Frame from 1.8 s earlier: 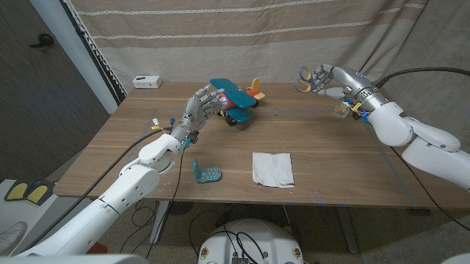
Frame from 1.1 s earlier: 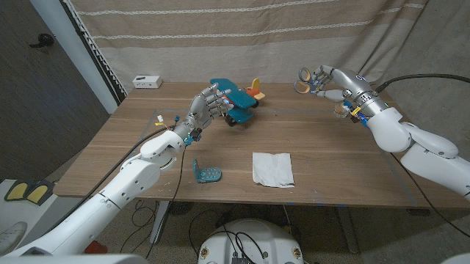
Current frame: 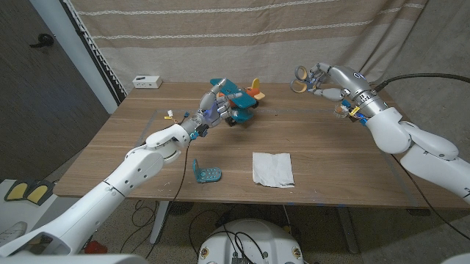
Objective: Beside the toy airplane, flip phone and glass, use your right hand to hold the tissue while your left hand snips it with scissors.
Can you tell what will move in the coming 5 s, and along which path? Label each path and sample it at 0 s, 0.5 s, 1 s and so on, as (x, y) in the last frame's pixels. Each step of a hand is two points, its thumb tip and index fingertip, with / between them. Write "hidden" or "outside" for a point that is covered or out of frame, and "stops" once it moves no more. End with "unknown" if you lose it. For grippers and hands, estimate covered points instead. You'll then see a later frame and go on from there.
blue and orange handled scissors: (305, 79) (303, 80) (301, 80) (300, 80) (299, 79) (297, 80) (295, 82) (293, 84) (291, 86) (289, 89) (287, 91)
left robot hand: (225, 79)/(242, 94) (226, 76)/(246, 92) (233, 77)/(250, 92) (237, 80)/(251, 93) (238, 80)/(253, 95) (239, 78)/(256, 94) (242, 77)/(258, 94) (247, 79)/(263, 94) (251, 82)/(265, 96) (255, 87)/(267, 98) (259, 88)/(271, 100)
right robot hand: (308, 90)/(307, 81) (306, 90)/(304, 81) (304, 90)/(303, 81) (303, 89)/(302, 81) (302, 89)/(300, 80) (300, 88)/(298, 80) (299, 90)/(296, 82) (297, 92)/(295, 84) (295, 94)/(293, 86) (292, 95)/(290, 88) (290, 97)/(288, 90)

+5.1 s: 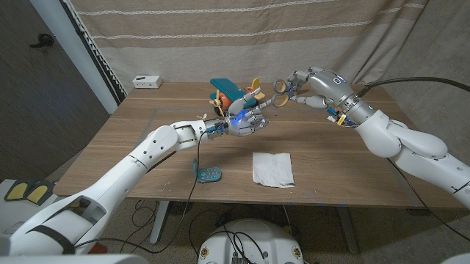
left robot hand: (260, 88)/(272, 100) (263, 89)/(272, 103) (266, 89)/(272, 105) (270, 89)/(275, 106) (272, 90)/(277, 106) (272, 91)/(277, 107) (272, 92)/(277, 108) (272, 94)/(278, 109) (273, 95)/(280, 109) (274, 95)/(281, 109) (276, 95)/(284, 109)

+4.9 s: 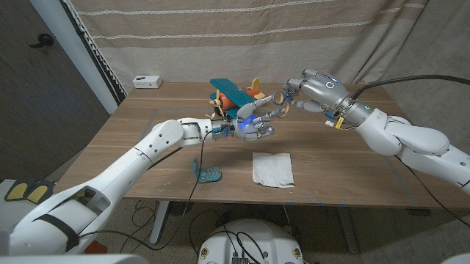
left robot hand: (275, 95)/(283, 109) (277, 96)/(285, 110) (279, 97)/(287, 111) (281, 97)/(289, 110) (282, 100)/(291, 111) (282, 101)/(292, 111) (283, 101)/(292, 112) (284, 102)/(293, 112) (285, 103)/(296, 112) stops

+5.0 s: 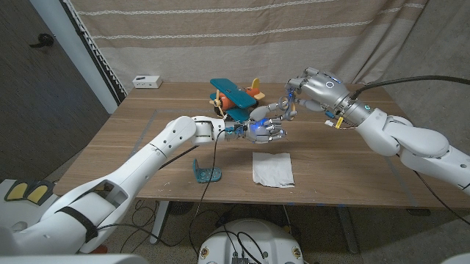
right robot hand: (295, 100)/(289, 91) (295, 100)/(289, 91) (296, 100)/(289, 91) (295, 100)/(289, 92) (295, 100)/(289, 91) (295, 99)/(289, 90) (295, 98)/(290, 89) (294, 97)/(290, 87) (292, 94)/(291, 84) (295, 91)/(295, 82) (298, 89)/(299, 79)

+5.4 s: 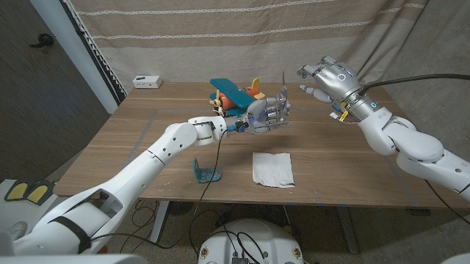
blue and orange handled scissors: (284, 96) (286, 100) (286, 99) (286, 97) (285, 93) (283, 90) (280, 87) (275, 84) stops
left robot hand: (283, 100)/(289, 106) (283, 99)/(291, 108) (283, 99)/(292, 109) (283, 99)/(293, 107) (283, 98)/(294, 103) (282, 95)/(294, 99) (280, 92)/(292, 94) (277, 89)/(290, 89) (277, 88)/(291, 87) (276, 87)/(292, 84) (277, 86)/(294, 83)

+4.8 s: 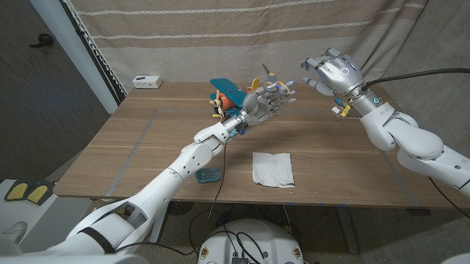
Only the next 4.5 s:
blue and orange handled scissors: (274, 82) (275, 82) (275, 82) (276, 81) (274, 80) (270, 79) (265, 77) (259, 71) (255, 63) (253, 56)
left robot hand: (276, 87)/(293, 83) (277, 86)/(295, 82) (279, 85)/(296, 81) (280, 84)/(298, 81) (275, 78)/(295, 78) (270, 75)/(291, 76) (267, 73)/(286, 73) (265, 71)/(281, 68) (266, 71)/(280, 60) (266, 69)/(280, 56)

